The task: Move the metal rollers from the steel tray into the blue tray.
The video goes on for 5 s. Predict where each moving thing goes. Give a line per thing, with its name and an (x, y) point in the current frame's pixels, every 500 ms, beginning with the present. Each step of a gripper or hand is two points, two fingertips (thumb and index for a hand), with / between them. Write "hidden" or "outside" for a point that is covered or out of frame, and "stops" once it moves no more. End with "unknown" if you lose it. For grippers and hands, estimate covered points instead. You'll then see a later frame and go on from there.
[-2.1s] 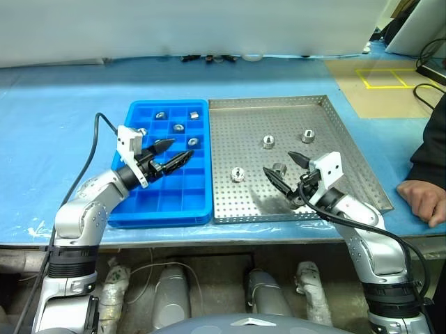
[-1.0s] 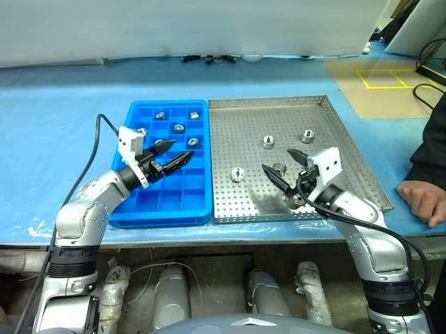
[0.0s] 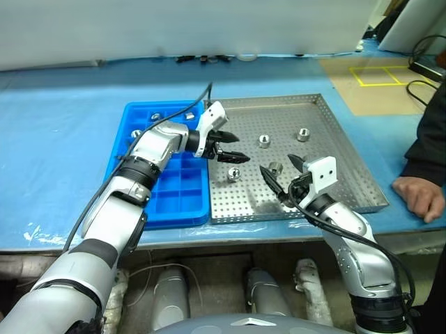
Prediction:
metal roller: (233, 175) (227, 174) (225, 173) (227, 165) (223, 147) (178, 132) (143, 148) (149, 142) (155, 140) (158, 148) (159, 150)
metal roller: (275, 168) (268, 167) (266, 167) (266, 167) (267, 167) (270, 168) hidden hidden hidden hidden hidden
shiny metal roller: (264, 141) (257, 140) (254, 140) (254, 140) (255, 140) (266, 143) (298, 150) (296, 150) (293, 149) stops
left gripper: (240, 140)/(250, 159) (237, 160)/(241, 182) (232, 166)/(233, 186) (233, 161)/(235, 175) (228, 142)/(232, 156) (183, 125)/(191, 137) (147, 141)/(158, 148) (151, 136)/(163, 142) (154, 134)/(167, 139) (158, 134)/(171, 139) (176, 104)/(194, 116)
right gripper: (260, 166)/(288, 154) (266, 171)/(296, 161) (267, 170)/(298, 160) (266, 169)/(297, 158) (259, 164)/(288, 151) (230, 149)/(253, 130) (198, 157)/(214, 133) (202, 158)/(218, 135) (206, 159)/(222, 136) (209, 157)/(226, 135) (226, 150)/(247, 130)
human hand: (427, 221)/(421, 215) (418, 213)/(412, 208) (415, 210)/(409, 205) (414, 210)/(408, 204) (417, 212)/(410, 207) (427, 225)/(421, 218) (445, 245)/(442, 235) outside outside outside outside

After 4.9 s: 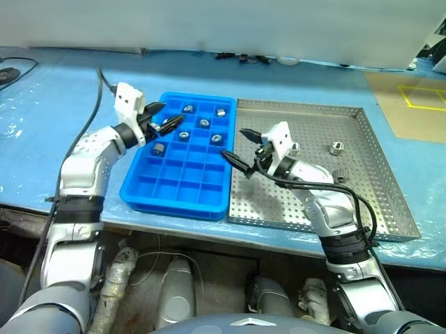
metal roller: (159, 150) hidden (121, 166) (117, 169) (116, 170) (111, 173) (109, 174) (129, 164) (153, 153) (158, 151) (154, 152)
metal roller: hidden (287, 172) (266, 169) (264, 169) (263, 168) (259, 164) (249, 136) (187, 118) (128, 175) (130, 180) (132, 185)
wide metal roller: hidden (303, 204) (285, 198) (283, 197) (283, 196) (280, 195) (279, 195) (295, 202) hidden hidden hidden
shiny metal roller: (293, 149) (277, 144) (256, 141) hidden hidden hidden (246, 141) (266, 143) (291, 149) (296, 150) hidden
left gripper: (166, 104)/(183, 117) (216, 102)/(236, 115) (275, 129)/(286, 153) (270, 155)/(278, 177) (266, 162)/(267, 179) (263, 159)/(265, 170) (253, 132)/(256, 141) (192, 113)/(194, 123) (130, 170)/(139, 177) (132, 175)/(141, 182) (157, 148)/(170, 160)
right gripper: (220, 152)/(240, 130) (248, 145)/(275, 129) (265, 159)/(296, 145) (275, 156)/(309, 145) (278, 157)/(313, 148) (278, 160)/(312, 151) (272, 154)/(306, 143) (229, 141)/(254, 122) (193, 149)/(208, 124) (190, 153)/(206, 129) (204, 149)/(223, 127)
human hand: outside outside (422, 174)/(411, 177) (390, 182)/(384, 171) (386, 179)/(372, 164) (382, 174)/(366, 160) (382, 171)/(365, 159) (408, 188)/(394, 175) (439, 216)/(430, 202) (444, 222)/(436, 207) (361, 133)/(352, 123)

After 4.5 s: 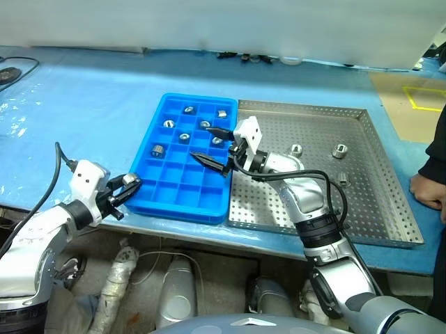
metal roller: (158, 151) (154, 152) (149, 153) hidden hidden (119, 169) (112, 173) (108, 177) (104, 180) stops
metal roller: (130, 180) (132, 185) (133, 190) hidden (127, 178) (164, 108) (275, 138) (263, 153) hidden hidden hidden
wide metal roller: hidden hidden (308, 209) (300, 205) (288, 199) (286, 198) (280, 196) (278, 194) (273, 185) (269, 182) (246, 167)
shiny metal roller: (296, 150) hidden hidden hidden (258, 142) (255, 142) (249, 142) (245, 141) (241, 140) (239, 140) (245, 141)
left gripper: (132, 175)/(141, 182) (157, 148)/(170, 160) (182, 122)/(199, 138) (232, 124)/(246, 146) (268, 149)/(276, 177) (281, 167)/(288, 196) (283, 177)/(286, 201) (280, 181)/(282, 204) (276, 178)/(277, 195) (273, 175)/(274, 190) (250, 160)/(254, 175)
right gripper: (190, 153)/(206, 129) (204, 149)/(223, 127) (219, 144)/(241, 125) (248, 144)/(276, 129) (271, 150)/(303, 138) (279, 155)/(311, 143) (278, 166)/(311, 153) (282, 168)/(316, 158) (279, 161)/(314, 152) (276, 154)/(311, 145) (262, 148)/(294, 136)
human hand: (444, 222)/(436, 207) (361, 133)/(352, 123) (279, 44)/(267, 38) (178, 87)/(168, 84) (122, 174)/(115, 177) (164, 106)/(152, 99) (278, 137)/(265, 138) (286, 136)/(277, 132) (357, 161)/(345, 154) (374, 182)/(366, 173) (381, 187)/(374, 178)

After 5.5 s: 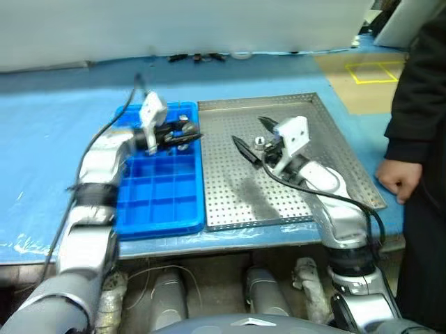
metal roller: hidden (157, 154) (160, 153) hidden hidden (135, 162) (124, 169) (114, 174) (105, 180) (100, 183) (98, 185)
metal roller: hidden (312, 170) (315, 173) hidden hidden hidden (272, 161) (267, 157) (259, 154) (253, 152) (247, 149)
wide metal roller: (189, 129) (128, 175) (133, 184) hidden hidden hidden (120, 211) (111, 217) (103, 224) (99, 228) (98, 230)
shiny metal roller: (259, 143) (295, 151) (298, 152) hidden hidden hidden hidden hidden (242, 139) hidden hidden
left gripper: (191, 122)/(202, 135) (130, 166)/(144, 177) (134, 176)/(147, 186) (175, 149)/(188, 160) (216, 122)/(229, 135) (255, 126)/(264, 142) (272, 148)/(277, 168) (269, 148)/(274, 167) (265, 148)/(272, 167) (257, 146)/(266, 161) (250, 143)/(258, 154)
right gripper: (232, 136)/(259, 117) (190, 145)/(208, 120) (190, 150)/(206, 126) (211, 142)/(233, 122) (233, 134)/(259, 117) (257, 139)/(287, 125) (272, 144)/(307, 133) (272, 150)/(307, 141) (274, 153)/(309, 145) (271, 152)/(305, 143) (266, 149)/(300, 140)
human hand: (401, 202)/(394, 191) (442, 242)/(437, 230) (443, 247)/(440, 235) (437, 239)/(433, 227) (431, 231)/(426, 219) (414, 215)/(409, 204) (399, 200)/(393, 189) (388, 191)/(383, 182) (377, 184)/(371, 174) (373, 180)/(367, 170) (371, 178)/(365, 168)

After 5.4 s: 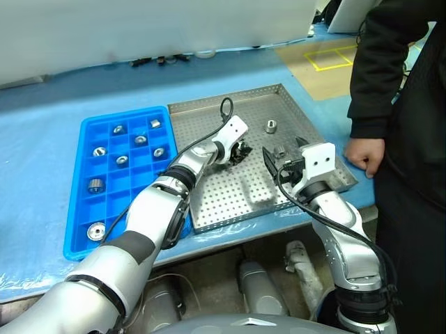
metal roller: (96, 186) (107, 180) (127, 169) (146, 157) hidden hidden hidden hidden (147, 156) stops
metal roller: (242, 146) (238, 142) (194, 138) (150, 143) (190, 128) (229, 113) (235, 121) (231, 118) (194, 87) (178, 122) (165, 129)
wide metal roller: (97, 232) (106, 225) (122, 212) (139, 199) hidden hidden hidden hidden (139, 196) stops
shiny metal roller: hidden (235, 152) (191, 149) (147, 157) (186, 141) (225, 125) (230, 131) (227, 129) (240, 143) (265, 153) (259, 168)
left gripper: (244, 141)/(252, 149) (242, 137)/(250, 144) (202, 132)/(208, 139) (160, 136)/(164, 143) (196, 119)/(201, 123) (233, 101)/(237, 103) (240, 110)/(244, 111) (235, 108)/(239, 108) (199, 79)/(202, 74) (183, 113)/(190, 119) (171, 122)/(177, 127)
right gripper: (263, 147)/(296, 137) (255, 146)/(287, 135) (237, 142)/(265, 127) (213, 141)/(236, 123) (212, 141)/(235, 123) (212, 141)/(234, 122) (221, 137)/(238, 125) (219, 136)/(233, 126) (233, 148)/(247, 136) (259, 157)/(272, 148) (249, 171)/(267, 157)
human hand: (369, 176)/(364, 167) (381, 184)/(376, 174) (407, 206)/(402, 195) (430, 227)/(426, 215) (429, 226)/(425, 214) (429, 225)/(424, 214) (426, 223)/(422, 211) (426, 223)/(422, 211) (427, 224)/(423, 212) (426, 223)/(422, 212) (424, 221)/(420, 209)

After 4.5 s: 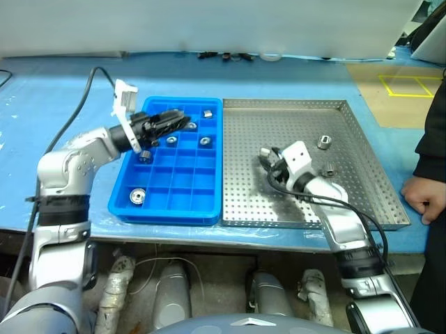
metal roller: (146, 157) (146, 156) hidden (152, 154) (151, 154) (147, 155) (148, 156) hidden (116, 171) (118, 169) hidden
metal roller: (178, 122) (165, 129) (149, 159) (154, 171) (161, 172) (164, 172) (162, 176) hidden hidden hidden hidden
shiny metal roller: (265, 153) (259, 168) (259, 162) hidden hidden (279, 126) (288, 116) (278, 109) (258, 106) (256, 106) (269, 108)
left gripper: (183, 113)/(190, 119) (171, 122)/(177, 127) (154, 152)/(161, 159) (158, 165)/(166, 174) (165, 166)/(173, 174) (167, 165)/(177, 174) (166, 128)/(178, 140) (221, 127)/(230, 143) (257, 137)/(263, 156) (249, 136)/(256, 155) (240, 136)/(248, 155)
right gripper: (259, 157)/(272, 148) (249, 171)/(267, 157) (244, 135)/(266, 121) (229, 142)/(248, 127) (226, 147)/(245, 132) (229, 149)/(249, 134) (239, 145)/(260, 130) (275, 148)/(301, 136) (308, 147)/(340, 142) (296, 141)/(325, 138) (293, 141)/(323, 142)
human hand: (426, 223)/(422, 212) (424, 221)/(420, 209) (420, 218)/(416, 207) (427, 224)/(423, 213) (429, 226)/(425, 214) (423, 221)/(420, 210) (425, 223)/(421, 211) (413, 212)/(408, 201) (391, 193)/(386, 183) (389, 190)/(384, 181) (403, 201)/(399, 191)

